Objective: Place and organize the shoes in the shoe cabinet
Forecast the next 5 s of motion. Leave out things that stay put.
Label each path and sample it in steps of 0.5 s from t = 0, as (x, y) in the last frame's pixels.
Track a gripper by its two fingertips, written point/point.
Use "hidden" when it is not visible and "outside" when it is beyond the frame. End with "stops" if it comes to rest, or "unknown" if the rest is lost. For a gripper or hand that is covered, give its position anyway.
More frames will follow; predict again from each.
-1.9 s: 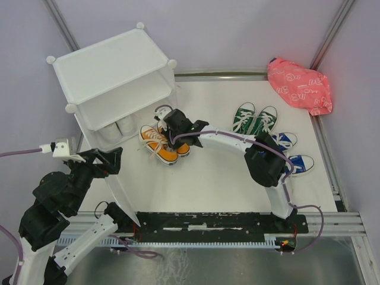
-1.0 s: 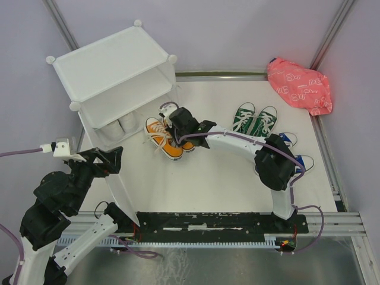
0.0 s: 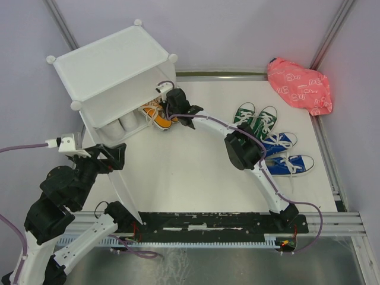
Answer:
orange sneaker: (153, 112) (146, 108) (144, 107) (144, 107) (144, 107) (144, 107) (144, 107) (143, 107) (139, 101) stops
orange sneaker: (165, 105) (159, 102) (158, 101) (157, 101) (156, 100) (155, 97) (154, 95) (154, 95) hidden (154, 95) (154, 95)
robot's right gripper: (164, 110)/(164, 110) (158, 106)/(158, 105) (152, 103)/(167, 97) (160, 105)/(168, 102) (167, 120)/(171, 118) (163, 111)/(167, 110) (170, 117)/(175, 115) (156, 124)/(160, 121) (144, 115)/(149, 113) (164, 129)/(171, 127) (223, 117)/(244, 118)

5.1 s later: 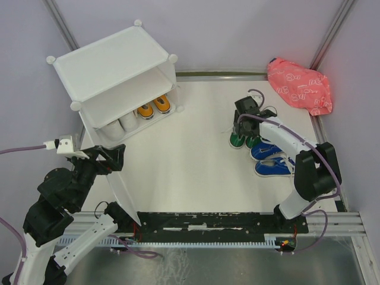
green sneaker: (242, 125) (242, 125) (243, 124) (183, 142) (166, 151) stops
green sneaker: (262, 126) (262, 126) (261, 126) (194, 133) (176, 137) stops
robot's right gripper: (239, 131)/(260, 133) (238, 135)/(256, 138) (246, 136)/(247, 136) (199, 143)/(199, 142) (177, 151)/(186, 146) (173, 151)/(183, 142) (174, 156)/(182, 148) (175, 154)/(184, 145) (176, 153)/(186, 142) (178, 157)/(188, 145) (181, 151)/(181, 151)

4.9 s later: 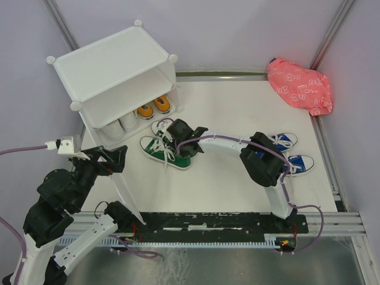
green sneaker: (165, 153) (162, 139) (150, 117) (145, 108) (138, 99) (135, 97) stops
green sneaker: (173, 139) (173, 126) (162, 103) (158, 96) (153, 91) (152, 90) (153, 89) (153, 88) (153, 88) (153, 86) (150, 78)
robot's right gripper: (181, 151)/(181, 151) (179, 139)/(179, 139) (169, 118)/(169, 118) (161, 112)/(162, 112) (150, 98)/(151, 97) (142, 82)/(155, 77) (149, 86)/(167, 77) (157, 104)/(173, 93) (154, 104)/(166, 95) (161, 95)/(161, 95) (161, 87)/(161, 87)

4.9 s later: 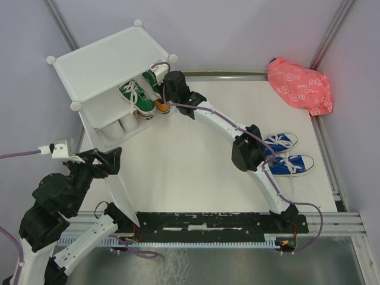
green sneaker: (135, 96) (135, 96) (135, 96) (135, 96) (135, 96) (133, 95) (131, 92) (133, 87) (135, 83) stops
translucent cabinet door: (111, 176) (112, 176) (112, 176) (112, 176) (112, 176) (112, 176) (112, 176) (112, 175) (113, 175) (116, 172) (119, 170)
robot's left gripper: (99, 148)/(121, 146) (100, 147)/(122, 145) (100, 147)/(122, 144) (100, 147)/(122, 145) (100, 147)/(122, 145) (100, 147)/(122, 144) (100, 147)/(122, 145) (100, 147)/(122, 144) (101, 146)/(123, 144) (104, 146)/(126, 145) (114, 144)/(135, 146)
robot's right gripper: (160, 87)/(160, 87) (162, 84)/(162, 83) (158, 82)/(166, 77) (162, 97)/(176, 86) (146, 110)/(157, 97) (142, 106)/(149, 101) (142, 94)/(142, 94) (146, 87)/(148, 85) (150, 96)/(164, 88) (215, 111)/(237, 113) (265, 142)/(280, 153)

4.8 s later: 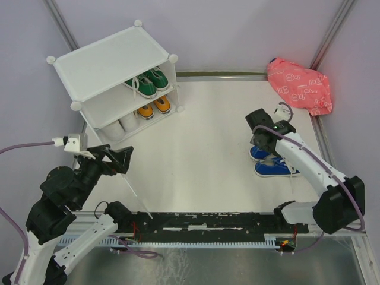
blue sneaker: (274, 146) (273, 146) (271, 148) (271, 148) (271, 148) (271, 148) (271, 148) (271, 148) (253, 142) (198, 131) (173, 136)
blue sneaker: (284, 166) (284, 166) (284, 166) (284, 166) (284, 166) (284, 166) (284, 166) (284, 165) (254, 152) (182, 137) (162, 149)
translucent cabinet door: (118, 170) (121, 169) (121, 169) (122, 168) (121, 168) (118, 170) (117, 172) (115, 174) (112, 175) stops
robot's left gripper: (112, 144)/(134, 146) (115, 144)/(136, 147) (115, 144)/(136, 147) (116, 143)/(138, 146) (116, 143)/(137, 145) (111, 145)/(133, 147) (110, 146)/(132, 148) (107, 147)/(129, 148) (103, 149)/(126, 150) stops
robot's right gripper: (260, 142)/(278, 151) (266, 152)/(278, 164) (268, 146)/(277, 158) (262, 145)/(272, 157) (259, 146)/(268, 158) (265, 142)/(277, 154) (260, 149)/(273, 161) (259, 153)/(270, 164) (257, 156)/(257, 156) (182, 143)/(182, 143) (170, 148)/(181, 140)

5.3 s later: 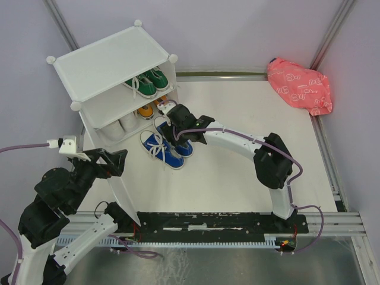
blue sneaker: (173, 137) (173, 137) (169, 133) (158, 124) (145, 113) (134, 103) (132, 100) (130, 99) (130, 98) (129, 98) (126, 96)
blue sneaker: (162, 150) (162, 150) (157, 146) (144, 137) (131, 126) (119, 115) (116, 111) stops
robot's left gripper: (105, 148)/(128, 148) (104, 148)/(127, 149) (103, 149)/(125, 149) (101, 150)/(124, 150) (98, 152)/(121, 153) (97, 158)/(120, 158) (96, 160)/(120, 161) (96, 161)/(120, 161) (91, 159)/(114, 156) (85, 159)/(108, 153) (85, 159)/(107, 153)
robot's right gripper: (169, 144)/(180, 136) (172, 152)/(182, 145) (175, 150)/(176, 149) (166, 148)/(167, 148) (148, 127)/(149, 127) (135, 120)/(136, 120) (129, 112)/(131, 111) (116, 101)/(133, 92) (135, 114)/(150, 102) (135, 124)/(147, 113) (135, 114)/(135, 114)

